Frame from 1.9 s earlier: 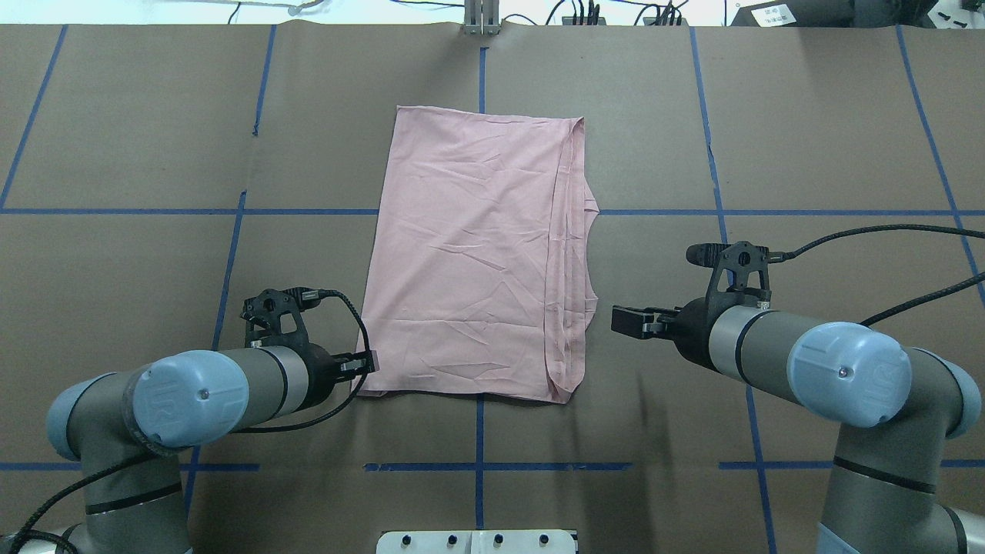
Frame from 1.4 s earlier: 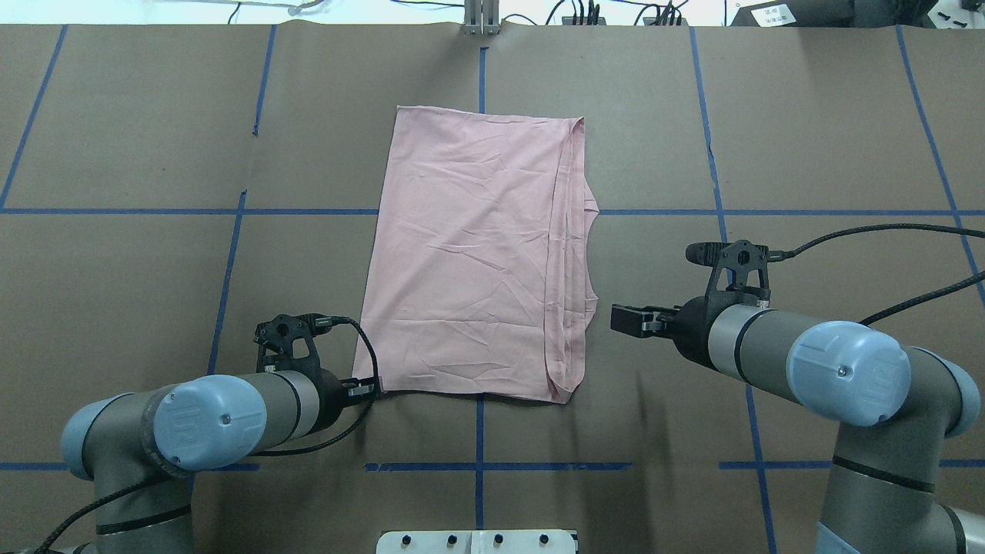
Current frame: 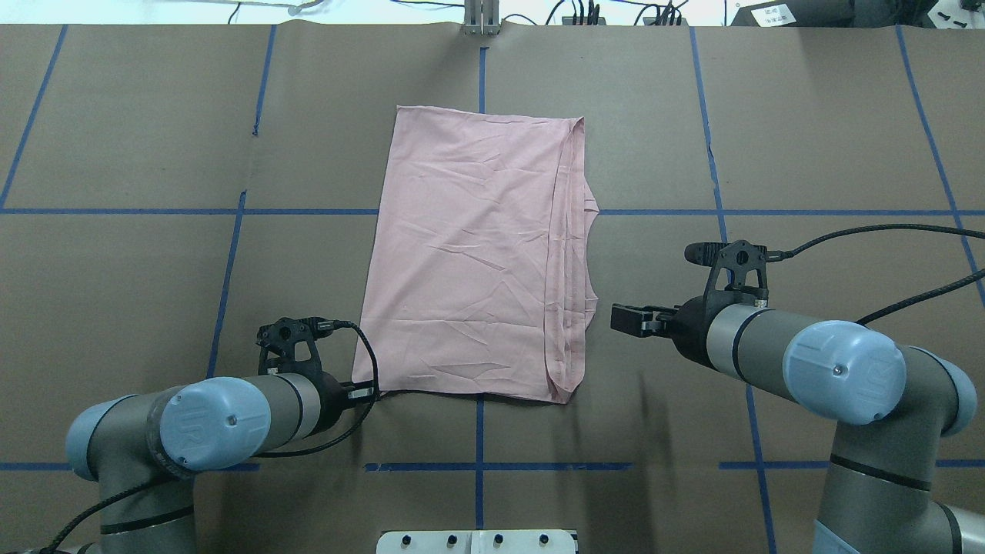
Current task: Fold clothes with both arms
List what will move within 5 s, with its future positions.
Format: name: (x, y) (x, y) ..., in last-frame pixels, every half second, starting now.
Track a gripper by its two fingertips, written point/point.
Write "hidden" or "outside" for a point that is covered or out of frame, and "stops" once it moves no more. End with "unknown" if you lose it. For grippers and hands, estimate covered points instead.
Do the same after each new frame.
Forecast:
robot's left gripper: (351, 392)/(370, 389) (361, 391)/(361, 390) (365, 389)/(366, 389) (370, 387)/(370, 387) stops
robot's right gripper: (615, 311)/(671, 312) (615, 311)/(672, 312) (583, 303)/(639, 311) (539, 318)/(588, 338) (527, 353)/(569, 374) (525, 361)/(561, 379) (525, 370)/(557, 386) (526, 370)/(556, 385) (526, 369)/(555, 385) (529, 373)/(549, 384) (538, 377)/(541, 379)

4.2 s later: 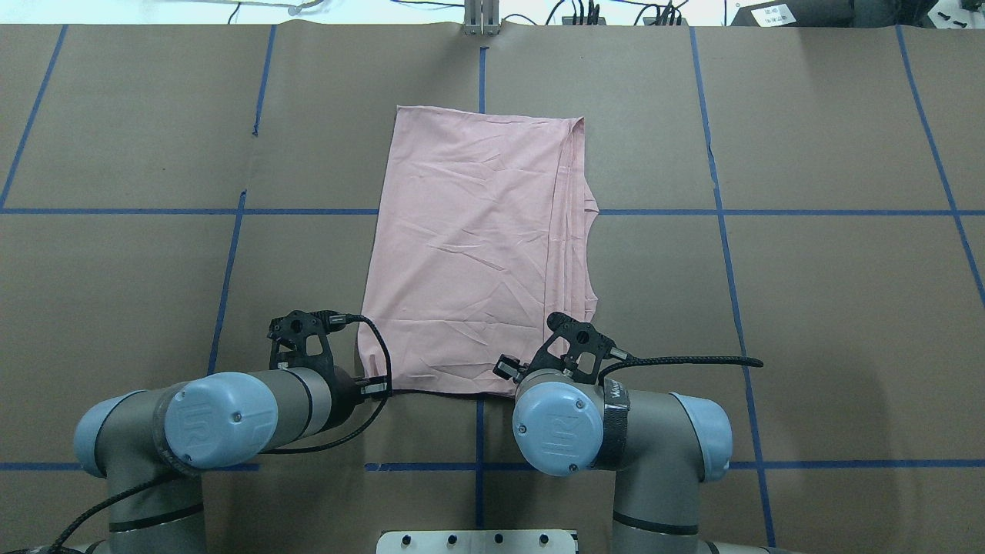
pink shirt: (477, 257) (477, 257) (478, 259) (483, 276) (488, 306) (490, 310) (492, 288) (493, 274) stops
robot's left gripper: (375, 385)/(375, 385) (375, 385)/(375, 385) (375, 385)/(376, 385) (377, 385)/(377, 385) (367, 410)/(368, 410) (370, 387)/(370, 387) (388, 279)/(389, 279) (367, 150)/(384, 151) (327, 132)/(380, 138) (244, 142)/(300, 161) (15, 97)/(72, 138)
robot's right gripper: (525, 371)/(553, 386) (538, 377)/(541, 379) (539, 375)/(541, 377) (543, 366)/(546, 368) (569, 383)/(573, 385) (571, 380)/(575, 382) (559, 288)/(563, 290) (554, 180)/(573, 185) (555, 148)/(610, 153) (661, 158)/(720, 154) (919, 164)/(976, 145)

